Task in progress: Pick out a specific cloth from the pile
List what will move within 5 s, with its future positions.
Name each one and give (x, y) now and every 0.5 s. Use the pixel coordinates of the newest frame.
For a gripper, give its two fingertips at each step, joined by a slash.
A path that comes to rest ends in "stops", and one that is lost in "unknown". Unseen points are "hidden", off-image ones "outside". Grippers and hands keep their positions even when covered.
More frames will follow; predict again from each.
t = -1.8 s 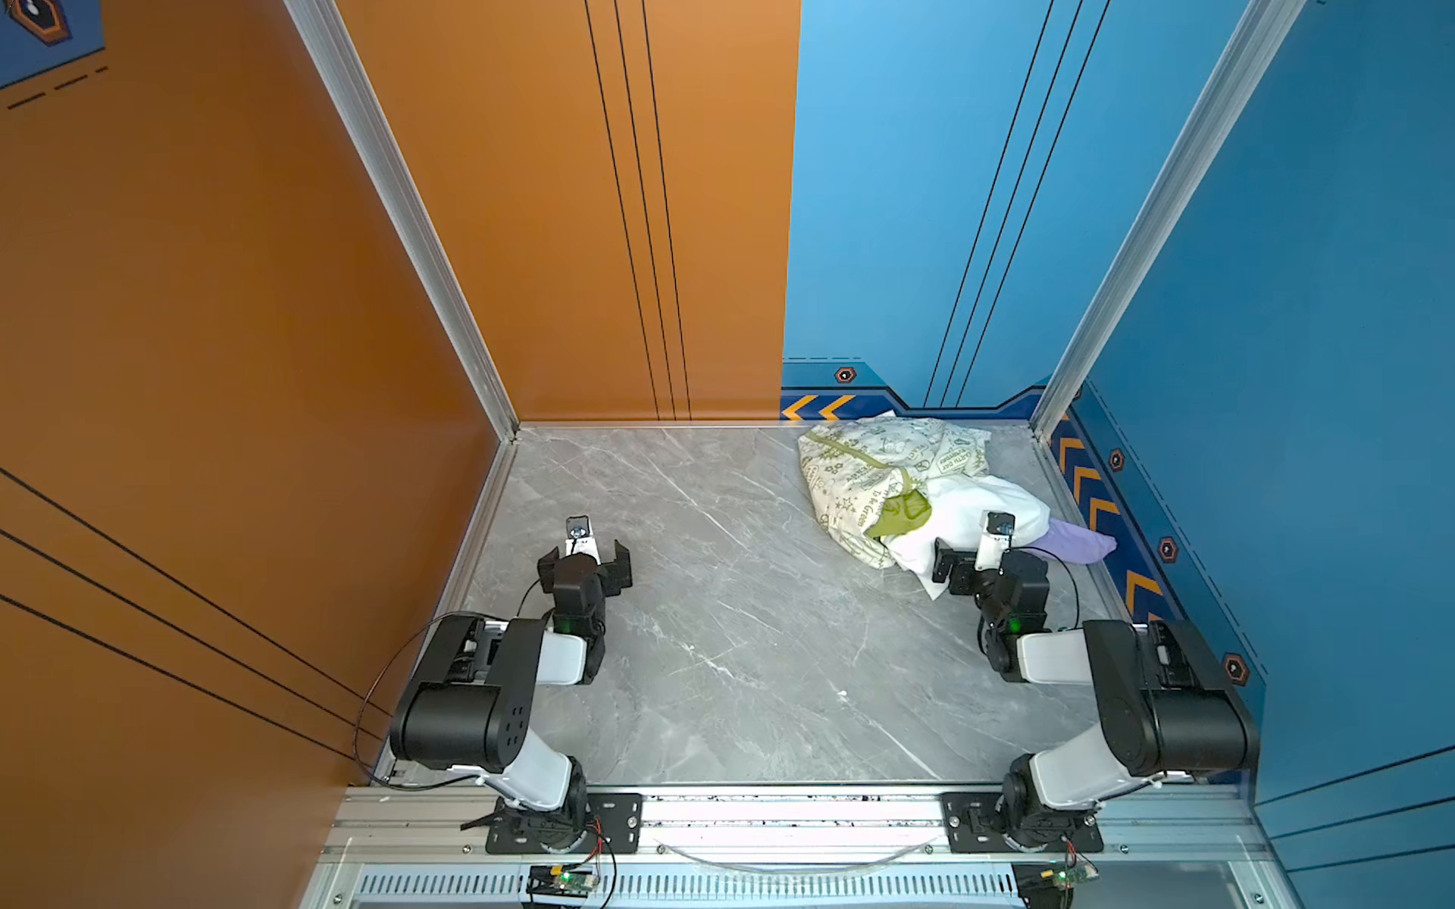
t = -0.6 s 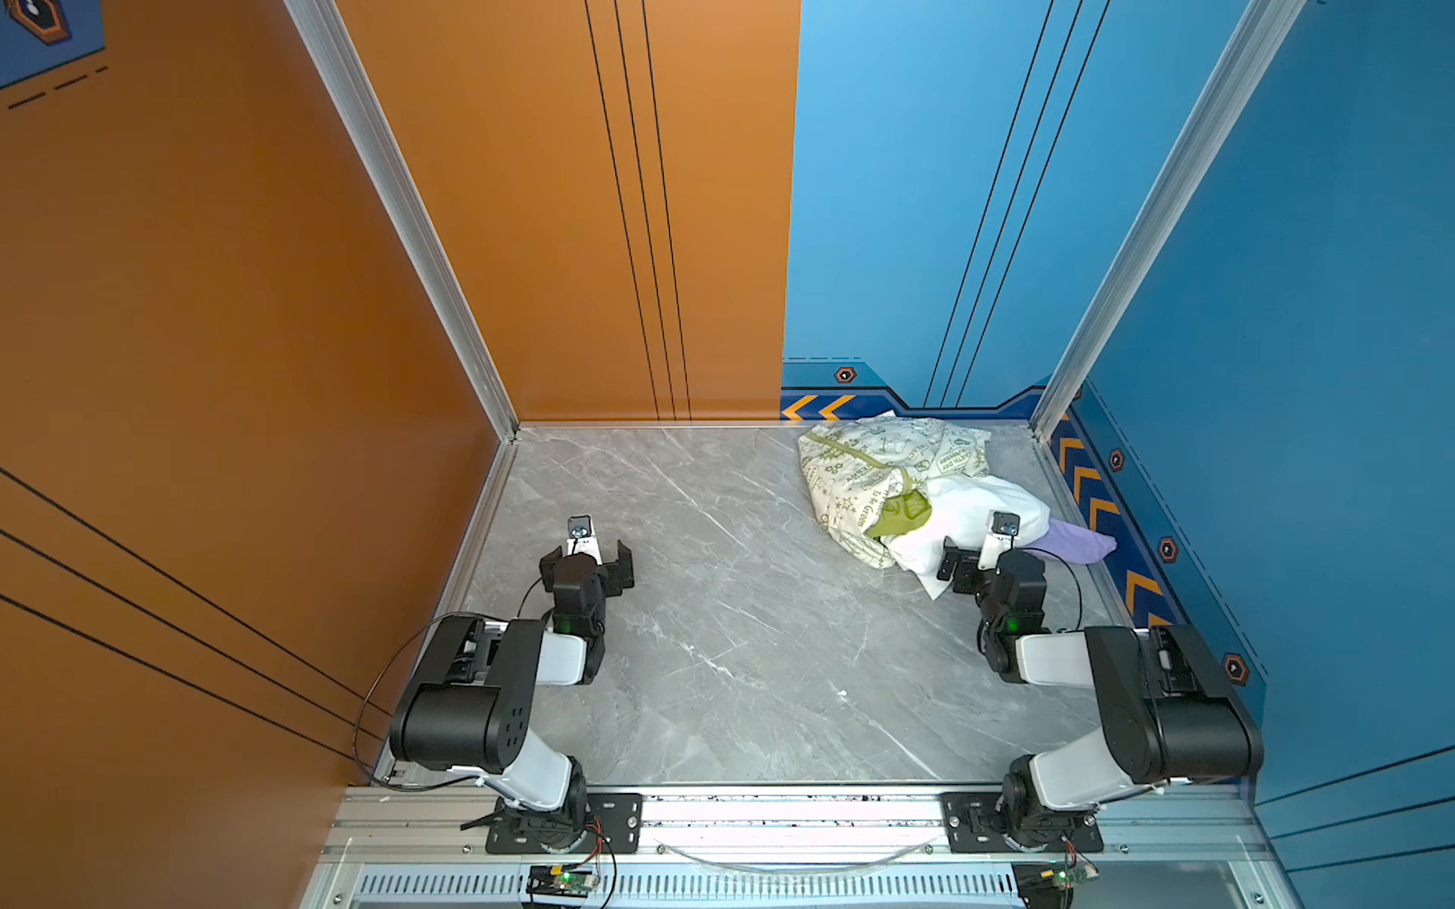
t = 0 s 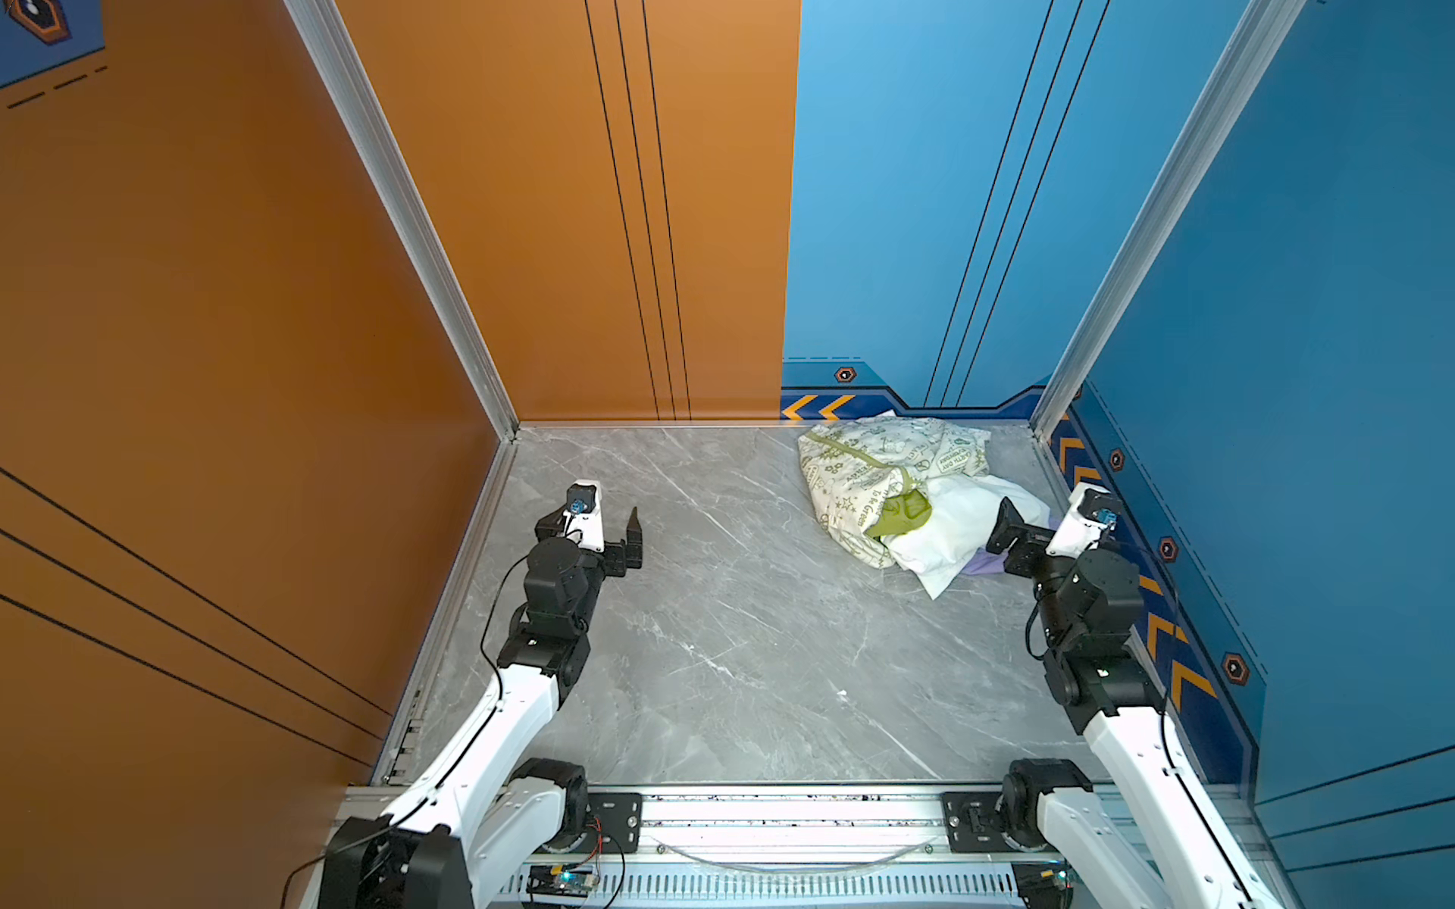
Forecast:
left gripper: (561, 507)/(634, 507) (603, 520)/(675, 550) (612, 524)/(680, 559) stops
right gripper: (1005, 498)/(1073, 514) (1030, 532)/(1069, 514) (1013, 558)/(1051, 541) (1004, 575)/(1041, 558) (1001, 572)/(1039, 555) (1009, 545)/(1050, 531) (1024, 513)/(1066, 499) (1011, 523)/(1050, 506) (992, 547)/(1030, 529) (989, 553)/(1024, 536) (993, 550)/(1019, 537)

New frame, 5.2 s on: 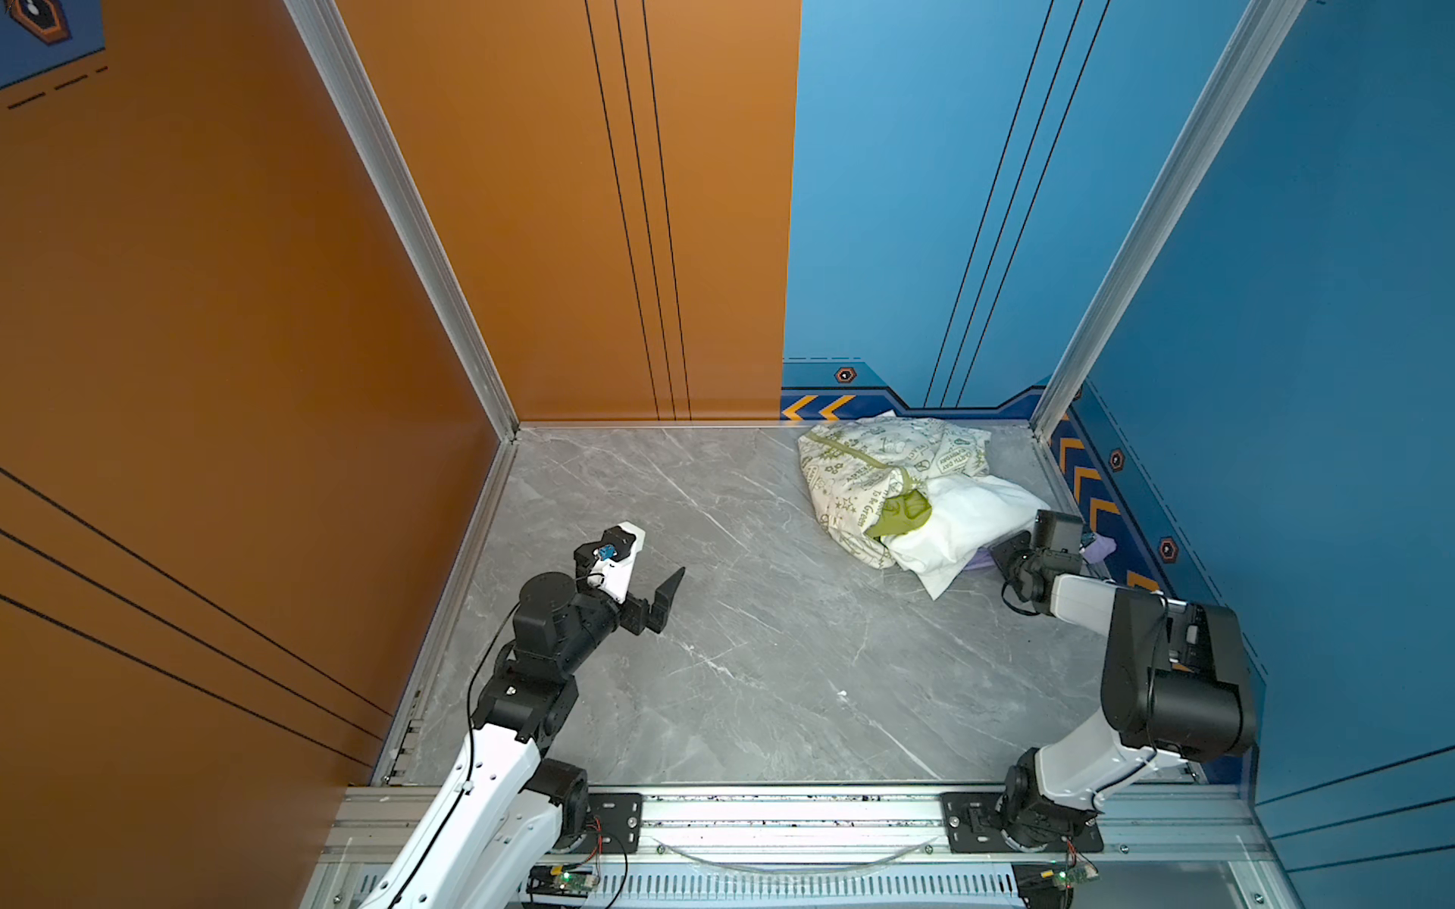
purple cloth: (1028, 541) (1033, 534) (1035, 521) (1025, 494) (993, 489) (934, 577) (875, 623) stops
white cloth: (964, 525) (967, 514) (967, 503) (949, 505) (935, 518) (951, 546) (953, 559) stops
right gripper: (998, 548)/(1014, 539) (1011, 517)/(1024, 508) (1023, 483)/(1037, 473) (1029, 429)/(1045, 417) (991, 365)/(1005, 358) (851, 390)/(865, 384) (755, 494)/(777, 486) (829, 519)/(857, 519) (926, 543)/(928, 573) (978, 580)/(967, 610) (981, 583)/(972, 603)

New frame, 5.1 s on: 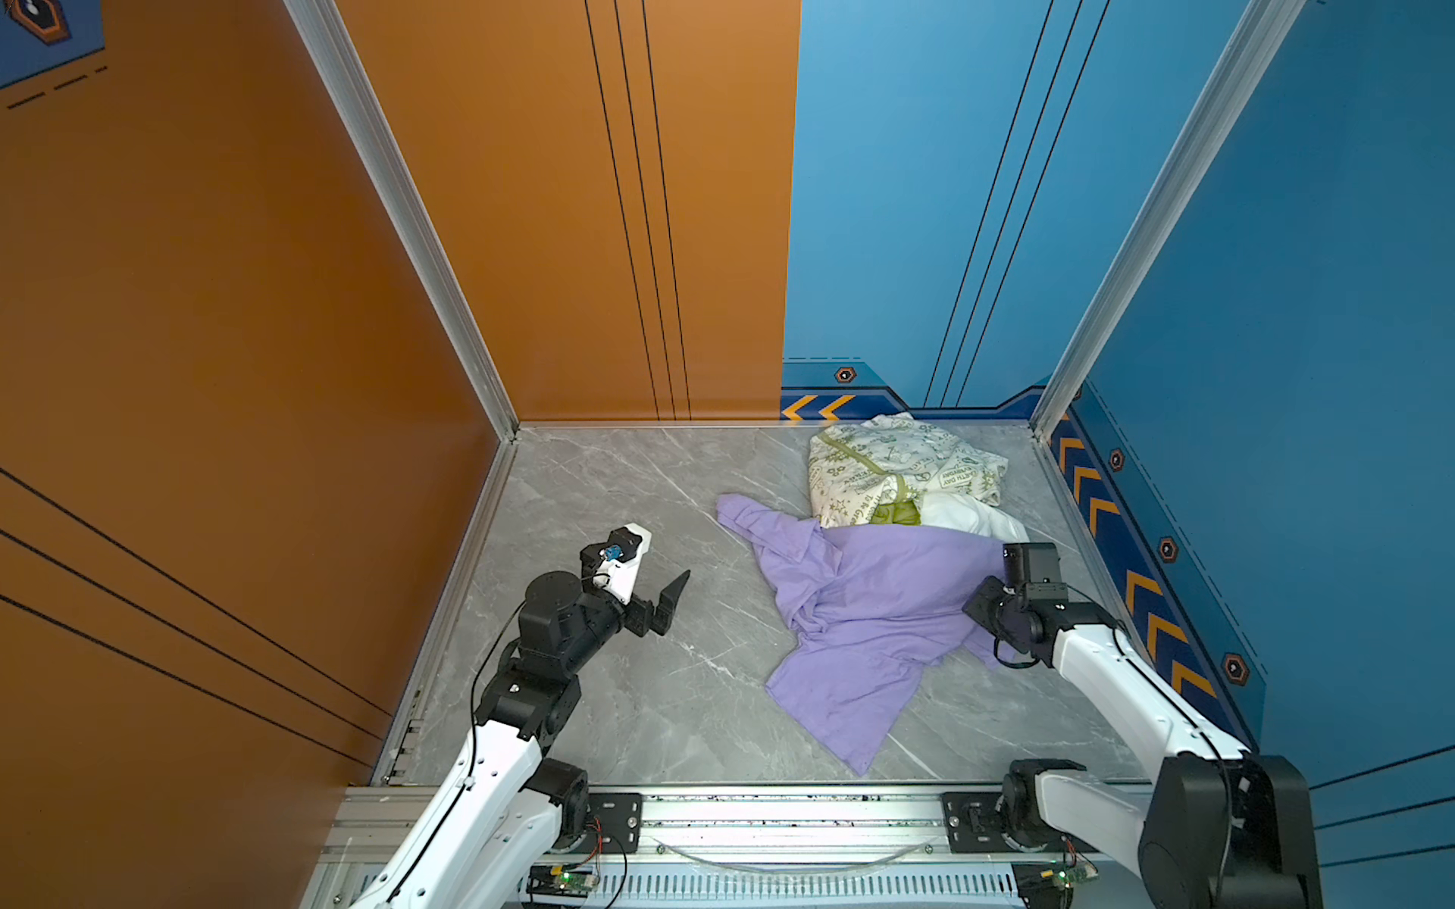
purple cloth: (875, 618) (900, 606) (888, 566) (748, 516) (680, 526) (682, 561) stops
left gripper: (623, 529)/(691, 570) (623, 529)/(691, 570) (622, 529)/(690, 569) (617, 532)/(685, 569) (601, 537)/(673, 566) (578, 541)/(654, 557) (551, 543)/(625, 541) (532, 549)/(602, 536) (547, 554)/(615, 545) (559, 551)/(624, 544) (559, 550)/(623, 543)
right gripper: (982, 584)/(973, 602) (982, 532)/(977, 547) (897, 456)/(901, 464) (739, 399)/(750, 398) (694, 417)/(711, 416) (730, 453)/(762, 455) (827, 457)/(886, 460) (954, 536)/(1016, 547) (949, 556)/(1010, 562) (939, 541)/(1003, 546) (937, 541)/(1000, 548)

